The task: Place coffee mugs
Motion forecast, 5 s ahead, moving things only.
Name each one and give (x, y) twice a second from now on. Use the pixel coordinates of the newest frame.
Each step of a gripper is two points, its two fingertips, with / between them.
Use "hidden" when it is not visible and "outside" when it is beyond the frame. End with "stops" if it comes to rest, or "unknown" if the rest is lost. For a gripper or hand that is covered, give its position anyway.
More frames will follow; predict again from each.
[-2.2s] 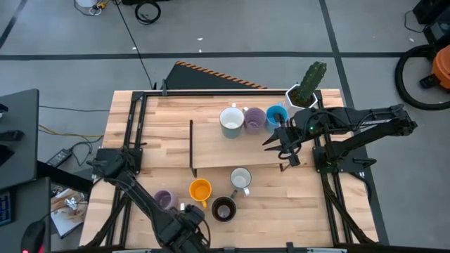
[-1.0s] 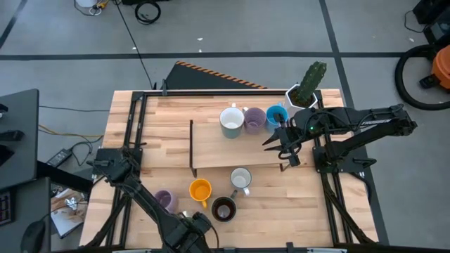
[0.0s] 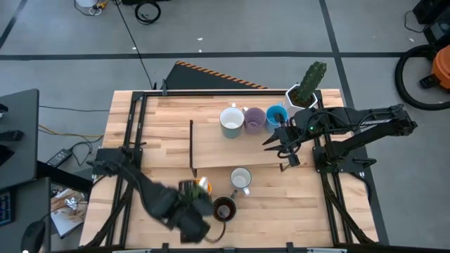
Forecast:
green mug with white handle: (196, 193) (207, 165) hidden hidden hidden hidden hidden (205, 122) stops
robot's left gripper: (199, 212)/(199, 213) (210, 171)/(210, 172) (202, 159)/(202, 160) (202, 144)/(202, 145) (205, 131)/(205, 132) (207, 130)/(207, 131) (209, 130)/(210, 134) (207, 126)/(209, 134) (210, 121)/(211, 129) (201, 116)/(202, 124) (202, 128)/(202, 136)

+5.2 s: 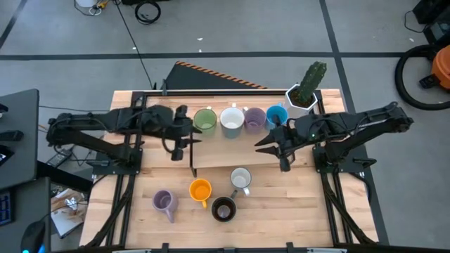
white striped mug: (241, 179) (241, 179) hidden hidden (241, 179) (241, 179) (241, 179) (241, 180) (243, 183) hidden (243, 193)
robot's left gripper: (203, 133)/(203, 140) (189, 139)/(188, 147) (188, 150)/(187, 157) (186, 154)/(185, 161) stops
robot's right gripper: (255, 150)/(255, 146) (237, 160)/(237, 156) (224, 181)/(224, 176) (216, 187)/(217, 182) (232, 198)/(232, 194) (240, 192)/(241, 185) (241, 195)/(243, 185) (243, 192)/(244, 188) (249, 195)/(249, 195) (255, 201)/(255, 200) (257, 197)/(257, 196)

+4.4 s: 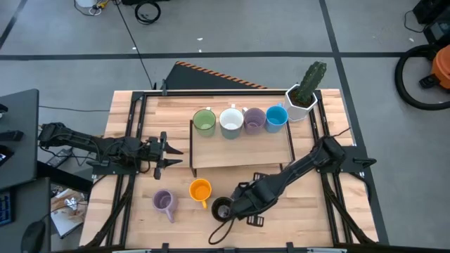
white striped mug: hidden (243, 193) hidden (272, 155) (274, 152) (276, 148) (278, 144) (281, 142) stops
robot's right gripper: (255, 201)/(255, 200) (257, 199)/(258, 198) (264, 186)/(264, 185) (271, 165)/(271, 164) (277, 156)/(277, 155) (278, 150)/(278, 149) (281, 150)/(282, 149) (286, 148)/(287, 147) (283, 151)/(284, 147) (281, 149)/(283, 141) (284, 155)/(286, 146)

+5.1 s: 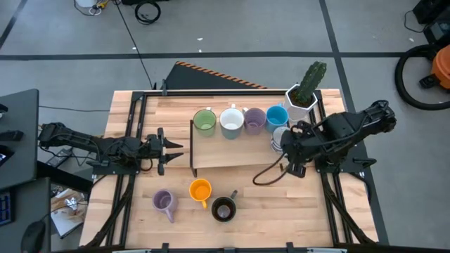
robot's left gripper: (183, 146)/(184, 153) (183, 146)/(184, 153) (184, 151)/(183, 157) (179, 169)/(176, 176) (176, 178)/(173, 185) (175, 178)/(173, 185) (168, 195)/(168, 202) (164, 200)/(166, 206) (165, 200)/(169, 205) (167, 200)/(173, 207) (169, 204)/(172, 210)
robot's right gripper: (286, 157)/(287, 149) (290, 162)/(292, 156) (281, 164)/(282, 158) (251, 174)/(251, 168) (242, 178)/(242, 172) (242, 181)/(241, 174) (244, 184)/(244, 177) (243, 178)/(243, 172) stops

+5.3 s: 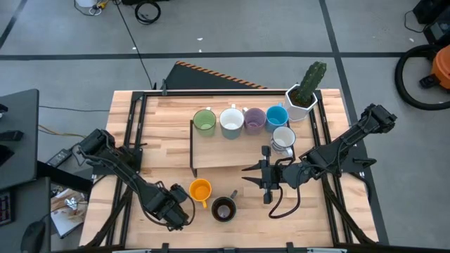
tall lavender mug: hidden hidden hidden (214, 166) (215, 156) (214, 150) stops
robot's left gripper: (169, 207)/(170, 209) (170, 210)/(170, 212) (185, 204)/(185, 206) (201, 182)/(201, 184) (214, 159)/(214, 161) (210, 160)/(210, 162) (210, 158)/(210, 160) (213, 154)/(214, 159) (215, 149)/(215, 158) (211, 144)/(211, 153) (195, 151)/(195, 160)
robot's right gripper: (242, 177)/(242, 171) (242, 177)/(242, 171) (242, 176)/(242, 170) (246, 172)/(246, 166) (253, 170)/(253, 164) stops

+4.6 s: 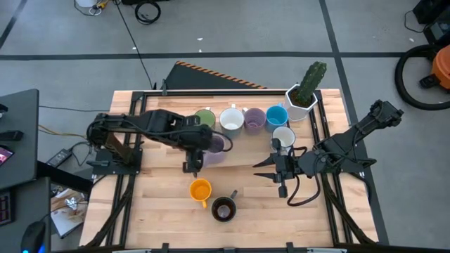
tall lavender mug: (214, 149) (214, 149) (216, 149) (216, 149) (217, 149) (221, 149) (230, 149) (234, 150) (236, 150) stops
robot's left gripper: (205, 143)/(205, 152) (198, 157)/(198, 166) (207, 163)/(207, 172) (208, 164)/(208, 172) (201, 155)/(202, 163) (207, 150)/(208, 158) (217, 151)/(218, 159) (219, 151)/(220, 159) (221, 169)/(221, 177) (233, 163)/(233, 172) (242, 161)/(241, 169)

